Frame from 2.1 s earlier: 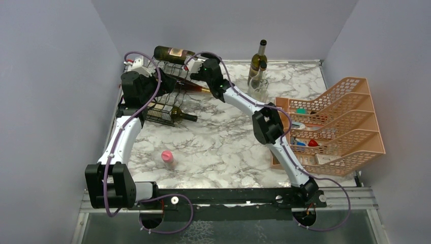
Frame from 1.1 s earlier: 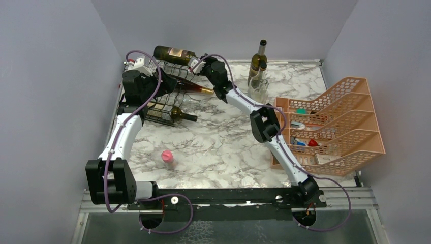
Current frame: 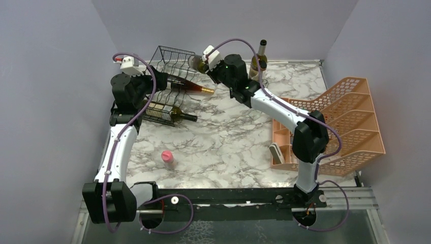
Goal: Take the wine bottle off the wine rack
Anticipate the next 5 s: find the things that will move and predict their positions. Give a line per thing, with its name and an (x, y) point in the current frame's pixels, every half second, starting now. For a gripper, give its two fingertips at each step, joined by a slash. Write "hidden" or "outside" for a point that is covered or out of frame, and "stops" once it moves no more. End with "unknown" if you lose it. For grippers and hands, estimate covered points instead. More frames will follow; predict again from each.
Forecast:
green wine bottle with brown label: (202, 65) (215, 97) (239, 112) (253, 117) (262, 116) stops
robot's left gripper: (152, 75)/(167, 73) (156, 76)/(170, 74) (160, 76)/(173, 74) (160, 75)/(174, 74) (162, 76)/(175, 74) (162, 76)/(175, 75) (162, 76)/(175, 75) (162, 76)/(176, 75) (162, 76)/(176, 75) (163, 78)/(177, 76) (185, 92)/(198, 90)
robot's right gripper: (206, 70)/(210, 66) (220, 92)/(225, 88) (244, 103)/(249, 100) (256, 105)/(262, 103) (266, 103)/(272, 101) (263, 102)/(273, 100) (261, 98)/(277, 93) (251, 90)/(266, 82) (204, 135)/(214, 123) (196, 137)/(210, 126) (203, 135)/(218, 125)

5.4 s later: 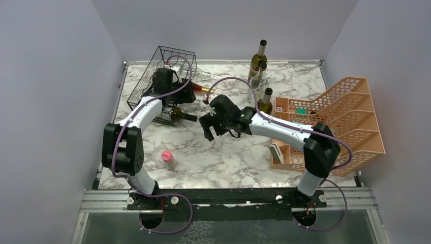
red wine bottle with gold foil: (183, 84) (174, 85) (170, 85) stops
clear glass bottle: (185, 71) (182, 74) (181, 76) (181, 76) (181, 76) (181, 76) (181, 76) (181, 76) (181, 76) (188, 82) (196, 88)
black wire wine rack: (164, 85) (156, 84) (152, 84) stops
green wine bottle with cream label: (167, 113) (151, 110) (143, 109) stops
robot's left gripper: (181, 99)/(195, 98) (161, 105)/(177, 103) (155, 95)/(171, 92) (166, 73)/(180, 70) (170, 83)/(183, 80) (169, 85)/(182, 82) (170, 85)/(182, 81) (169, 81)/(180, 77) stops
robot's right gripper: (206, 135)/(221, 126) (207, 136)/(221, 127) (200, 134)/(214, 124) (195, 124)/(209, 116) (194, 104)/(207, 98) (192, 88)/(205, 80) (192, 87)/(204, 79) (190, 88)/(196, 83) (193, 89)/(196, 86) (203, 94)/(206, 90) (211, 98)/(215, 95)

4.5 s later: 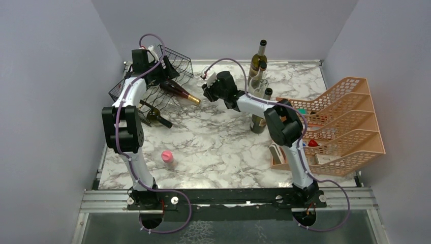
clear glass bottle: (189, 83) (197, 88) (206, 97) (213, 108) (218, 116) (219, 117) (218, 112) (218, 108) (221, 98) (227, 89) (235, 84)
robot's left gripper: (168, 79)/(178, 74) (168, 78)/(179, 74) (185, 77)/(196, 82) (211, 99)/(215, 116) (230, 114)/(230, 130) (230, 114)/(231, 126) (227, 99)/(231, 111) (228, 101)/(231, 112) (216, 81)/(225, 96) (192, 65)/(206, 76) (187, 64)/(201, 73)
robot's right gripper: (204, 94)/(207, 91) (211, 99)/(215, 96) (224, 107)/(228, 104) (230, 120)/(234, 117) (230, 124)/(235, 122) (227, 120)/(237, 116) (226, 107)/(237, 105) (223, 98)/(229, 97) (222, 90)/(228, 89) (227, 70)/(233, 69) (233, 65)/(239, 64)

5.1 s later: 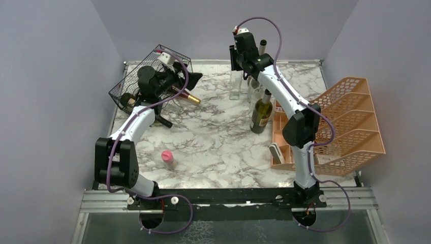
red wine bottle with gold foil: (170, 85) (170, 85) (170, 85) (170, 85) (170, 85) (170, 85) (170, 85) (171, 86) (174, 87) (181, 90) (189, 94)
robot's left gripper: (187, 64)/(201, 73) (185, 64)/(199, 72) (174, 62)/(189, 68) (160, 60)/(175, 63) (159, 64)/(173, 63) (161, 66)/(174, 64) stops
robot's right gripper: (234, 64)/(240, 63) (230, 65)/(243, 63) (217, 75)/(232, 68) (194, 111)/(208, 100) (190, 104)/(203, 94) (187, 103)/(196, 95) (184, 105)/(189, 100) (187, 103)/(190, 100) (190, 104)/(193, 102) (198, 106)/(201, 103) (205, 106)/(209, 103)

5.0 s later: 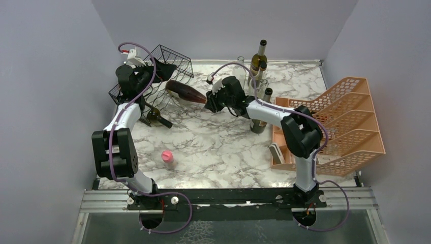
red wine bottle with gold foil: (189, 94) (200, 101) (211, 109) (222, 115) (224, 118) (226, 120) (225, 121) (224, 121) (222, 122) (223, 115) (228, 106)
robot's left gripper: (163, 67)/(176, 65) (178, 66)/(191, 69) (200, 68)/(210, 82) (232, 104)/(232, 124) (238, 108)/(241, 124) (239, 110)/(242, 121) (239, 109)/(242, 121) (239, 109)/(242, 120) (238, 104)/(243, 123) (225, 83)/(235, 105) (183, 67)/(203, 77)
robot's right gripper: (205, 106)/(209, 103) (217, 113)/(221, 111) (227, 116)/(232, 113) (238, 120)/(243, 117) (239, 122)/(243, 119) (238, 119)/(245, 116) (237, 109)/(250, 106) (234, 109)/(245, 107) (234, 106)/(239, 105) (229, 94)/(234, 93) (231, 83)/(236, 82)

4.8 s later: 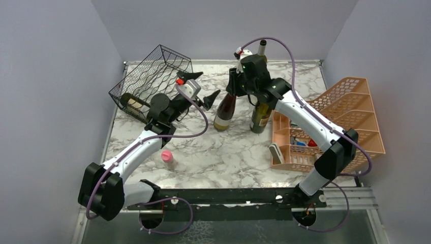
red wine bottle with gold foil: (226, 111) (231, 102) (235, 94) (239, 91) (240, 90) stops
robot's left gripper: (204, 72)/(220, 89) (182, 67)/(200, 74) (180, 66)/(196, 71) (176, 66)/(191, 69) (174, 65)/(188, 67) (173, 65)/(187, 67) (168, 64)/(183, 66) (164, 64)/(178, 65) (157, 66)/(170, 64) stops
robot's right gripper: (229, 88)/(235, 86) (234, 78)/(239, 77) (236, 71)/(241, 70) (239, 68)/(245, 67) (239, 68)/(245, 67) (233, 60)/(248, 57) (215, 85)/(229, 78) (190, 125)/(202, 116) (172, 114)/(183, 108) (172, 111)/(183, 106) (171, 110)/(175, 109)

